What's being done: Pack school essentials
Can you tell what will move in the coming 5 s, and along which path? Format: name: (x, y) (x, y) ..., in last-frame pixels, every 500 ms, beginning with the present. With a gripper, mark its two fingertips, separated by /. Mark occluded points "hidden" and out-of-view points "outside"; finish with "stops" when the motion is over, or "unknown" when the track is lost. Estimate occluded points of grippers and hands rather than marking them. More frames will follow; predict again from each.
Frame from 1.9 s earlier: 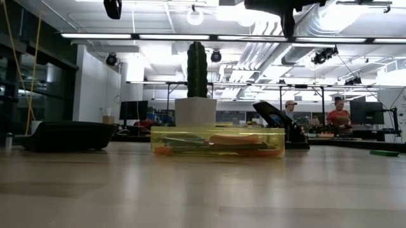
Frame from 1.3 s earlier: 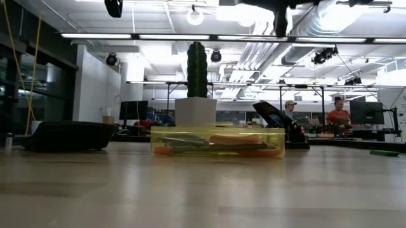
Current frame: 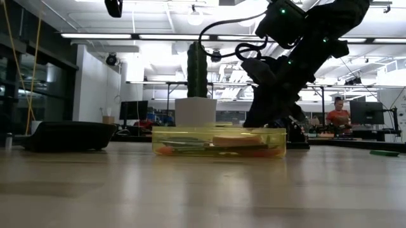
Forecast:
green eraser: (384, 153) (384, 153) (384, 153) (384, 153) (384, 153) (384, 153) (384, 153) (384, 153) (381, 153) (299, 104) hidden
robot's right gripper: (244, 129)/(245, 130) (241, 125)/(248, 131) (245, 11)/(247, 22) outside outside (319, 106)/(330, 108) (357, 139)/(370, 137) (372, 156)/(389, 156) (371, 156)/(384, 156) (301, 111)/(304, 112) outside

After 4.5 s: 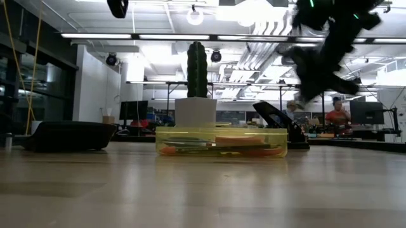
green eraser: (299, 104) hidden hidden hidden (204, 42) (214, 103) (220, 124) hidden hidden hidden hidden
robot's right gripper: (301, 111)/(304, 112) outside outside outside (209, 20)/(210, 24) (209, 104)/(210, 106) (224, 127)/(225, 127) (222, 94)/(226, 98) (233, 13)/(235, 26) outside/(245, 13) outside/(245, 10)

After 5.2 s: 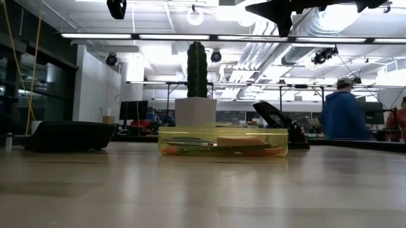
robot's right gripper: outside/(245, 9) (269, 9)/(271, 28) outside outside outside outside outside outside outside outside (273, 57)/(276, 61)

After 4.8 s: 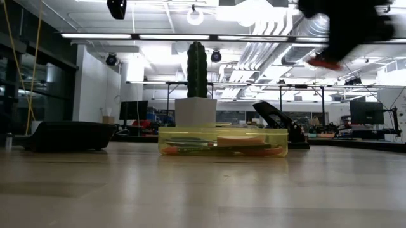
pink eraser: (324, 63) hidden hidden (190, 56) (186, 118) (183, 137) stops
robot's left gripper: outside outside outside outside outside outside outside outside outside outside (129, 12)/(129, 12)
robot's right gripper: (331, 73)/(335, 76) (199, 34)/(200, 39) outside (188, 52)/(190, 56) (187, 121)/(190, 124) (181, 112)/(192, 122) (234, 67)/(239, 80) outside outside outside outside

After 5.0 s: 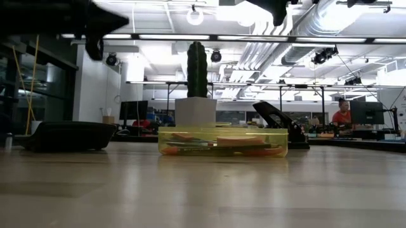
robot's left gripper: (129, 12)/(129, 12) (112, 33)/(112, 33) (103, 42)/(103, 42) (105, 46)/(105, 46) stops
robot's right gripper: outside outside outside outside/(249, 0) (320, 10)/(319, 12) (328, 28)/(328, 28) (318, 57)/(318, 57) stops

